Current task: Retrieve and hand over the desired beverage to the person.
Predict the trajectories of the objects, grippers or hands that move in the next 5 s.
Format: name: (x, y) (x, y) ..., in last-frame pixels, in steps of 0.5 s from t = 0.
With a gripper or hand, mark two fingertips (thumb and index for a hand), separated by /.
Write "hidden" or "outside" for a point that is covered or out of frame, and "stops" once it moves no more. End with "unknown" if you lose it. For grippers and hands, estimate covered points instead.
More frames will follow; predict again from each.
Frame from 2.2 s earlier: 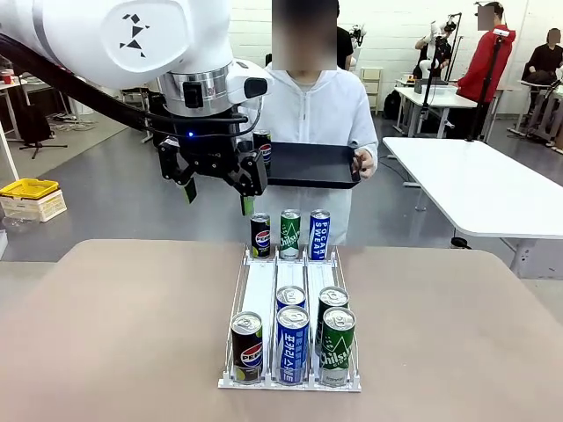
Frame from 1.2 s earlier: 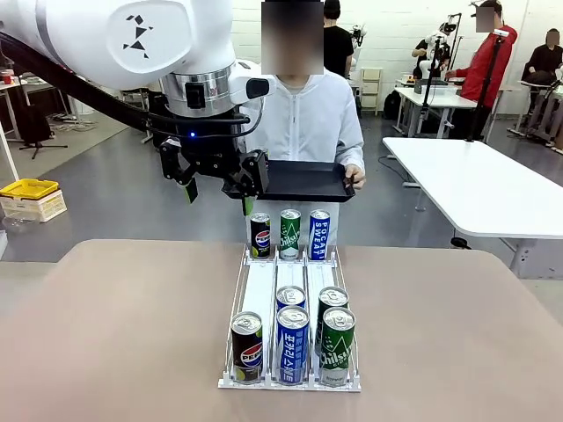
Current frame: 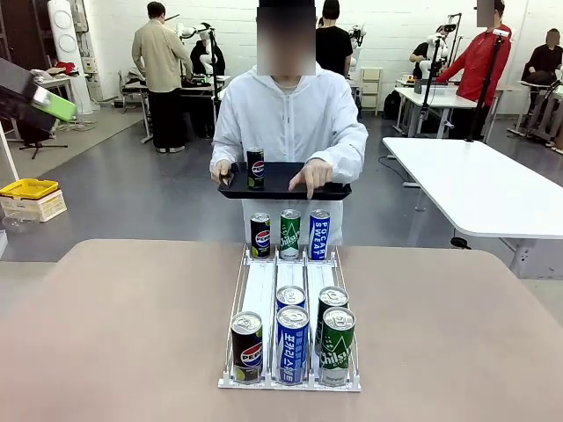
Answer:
green Chilsung Cider can: (290, 234) (290, 234) (290, 234) (292, 195) (294, 162) (294, 161) (292, 167) (289, 208) (290, 230) stops
hand on the right: (290, 188)/(310, 197) (280, 213)/(304, 219) (281, 212)/(302, 217) (282, 171)/(305, 177) (284, 136)/(309, 141) (283, 135)/(308, 140) (282, 141)/(307, 146) (280, 186)/(303, 193) (280, 207)/(302, 214) (277, 214)/(304, 222) (350, 178)/(346, 191)
robot's left gripper: (74, 119)/(59, 128) (60, 107)/(49, 120) stops

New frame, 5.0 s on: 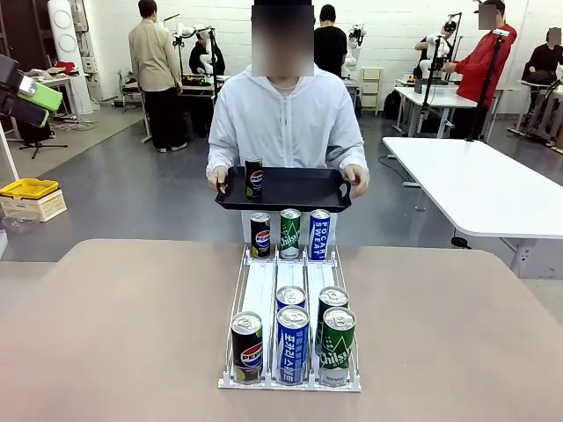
black serving tray: (283, 189) (281, 188) (283, 187) (288, 184) (290, 181) stops
black Pepsi can: (253, 178) (252, 177) (255, 175) (259, 171) (261, 168) stops
hand on the left: (221, 182)/(223, 192) (219, 181)/(222, 191) (221, 178)/(223, 188) (226, 174)/(227, 184) (228, 171)/(230, 181) stops
robot's right gripper: outside (541, 201)/(513, 200) (412, 254)/(361, 249) (392, 281)/(340, 278) (391, 279)/(340, 277) (389, 282)/(337, 279) (371, 316)/(316, 315) (377, 335)/(322, 331) (375, 335)/(321, 330) (372, 335)/(319, 329) (368, 335)/(316, 330)

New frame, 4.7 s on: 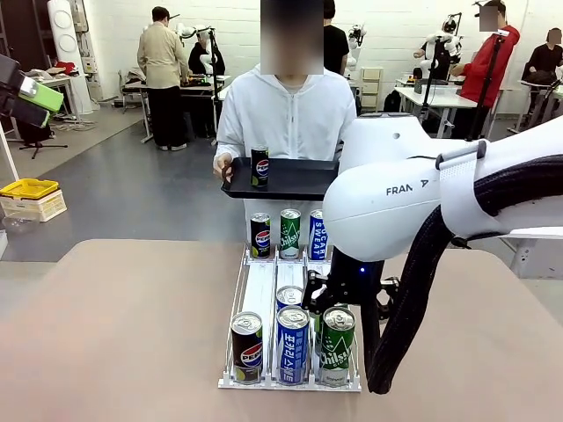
black serving tray: (289, 179) (289, 179) (289, 179) (289, 179) (289, 179) (289, 178) (289, 177) (289, 179) (288, 192) (287, 219) (285, 222)
black Pepsi can: (259, 166) (259, 166) (259, 166) (259, 166) (259, 166) (260, 165) (260, 163) (256, 164) (250, 174) (243, 201) (241, 205)
green Chilsung Cider can: (336, 346) (337, 346) (337, 346) (338, 346) (338, 334) (354, 247) (362, 159) (349, 156) (335, 152) (331, 155) (331, 154)
green Chilsung Cider can: (332, 323) (332, 323) (332, 323) (332, 323) (332, 325) (335, 345) stops
hand on the left: (226, 167)/(229, 178) (226, 167)/(229, 178) (226, 167)/(229, 178) (226, 167)/(229, 178) (226, 167)/(229, 178) (226, 166)/(229, 178) (225, 163)/(229, 175) (215, 165)/(220, 178) (201, 176)/(210, 193) (195, 201)/(201, 222) (192, 205)/(198, 226)
hand on the right: outside outside outside outside outside outside outside outside (368, 173)/(366, 196) (376, 198)/(374, 224) (374, 200)/(372, 226)
robot's right gripper: (371, 336)/(318, 330) (367, 335)/(315, 330) (346, 340)/(332, 339) (355, 338)/(324, 337) (356, 329)/(323, 327) (377, 248)/(334, 246) (385, 149)/(343, 145) (375, 144)/(340, 139) (354, 141)/(321, 136) stops

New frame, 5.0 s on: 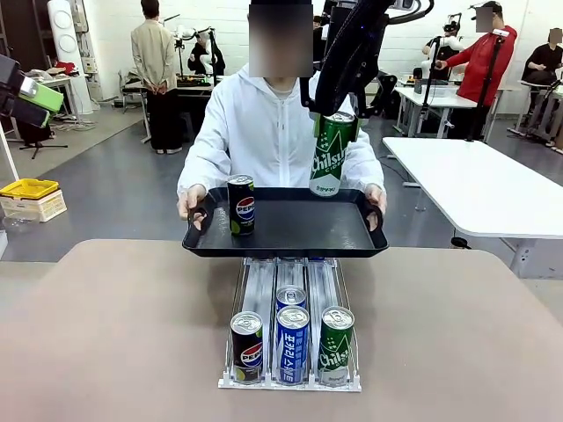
black serving tray: (285, 222) (285, 222) (285, 222) (285, 222) (285, 222) (286, 219) (287, 216) (286, 218) (286, 219) (285, 216) (288, 198)
black Pepsi can: (241, 205) (241, 204) (242, 204) (242, 203) (241, 201) (243, 200) (245, 196) (245, 199) (245, 200) (245, 197) (248, 181)
green Chilsung Cider can: (331, 154) (331, 154) (331, 154) (332, 155) (335, 163) (329, 179) (317, 191) (312, 200) (312, 203) (311, 200) (312, 183)
hand on the left: (192, 205)/(198, 226) (192, 204)/(198, 225) (192, 203)/(198, 224) (192, 202)/(198, 223) (192, 201)/(198, 222) (194, 199)/(200, 220) (196, 195)/(201, 216) (196, 197)/(201, 218) (197, 198)/(202, 218) (197, 196)/(202, 217) (202, 180)/(208, 199)
hand on the right: (374, 200)/(372, 226) (375, 202)/(373, 227) (376, 203)/(374, 228) (376, 204)/(375, 229) (376, 202)/(374, 227) (379, 201)/(375, 225) (378, 198)/(376, 222) (375, 202)/(373, 225) (375, 202)/(372, 225) (374, 199)/(371, 222) (372, 182)/(371, 204)
robot's right gripper: (351, 141)/(318, 137) (351, 141)/(318, 137) (351, 141)/(318, 137) (351, 142)/(318, 138) (353, 150)/(323, 148) (345, 167)/(318, 166) (332, 178)/(306, 176) (326, 189)/(300, 189) (332, 185)/(294, 184) (335, 180)/(292, 179) (366, 126)/(315, 124)

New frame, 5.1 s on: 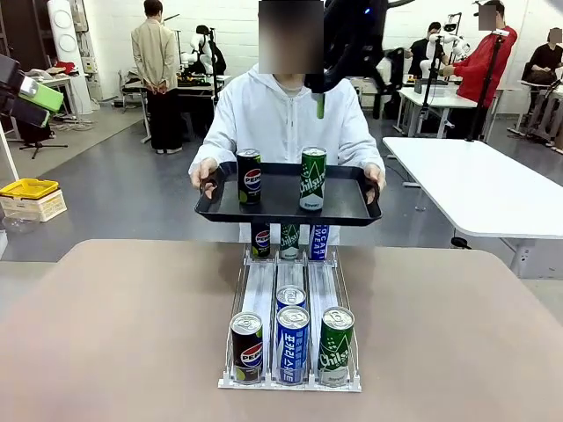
black serving tray: (289, 193) (317, 171) hidden hidden hidden hidden (493, 186) (493, 188) stops
black Pepsi can: (249, 177) (279, 156) hidden hidden hidden hidden (507, 181) (507, 184) stops
green Chilsung Cider can: (312, 179) (339, 156) hidden hidden hidden hidden (492, 167) (493, 170) (494, 172) stops
hand on the left: (203, 176)/(209, 194) (231, 159)/(238, 175) (311, 166)/(314, 178) (391, 172)/(390, 181) (438, 181)/(440, 189) (477, 192)/(483, 200) (516, 202)/(527, 210) (516, 205)/(526, 214) (516, 207)/(525, 218) stops
hand on the right: (372, 178)/(370, 200) (378, 154)/(384, 173) outside outside outside outside (461, 166)/(455, 171) (462, 168)/(455, 173) stops
robot's right gripper: (377, 120)/(324, 119) (445, 179)/(385, 169) (473, 222)/(413, 206) (471, 222)/(410, 206) (520, 147)/(467, 146) (554, 99)/(541, 95) (516, 112)/(523, 96) (519, 111)/(528, 94) stops

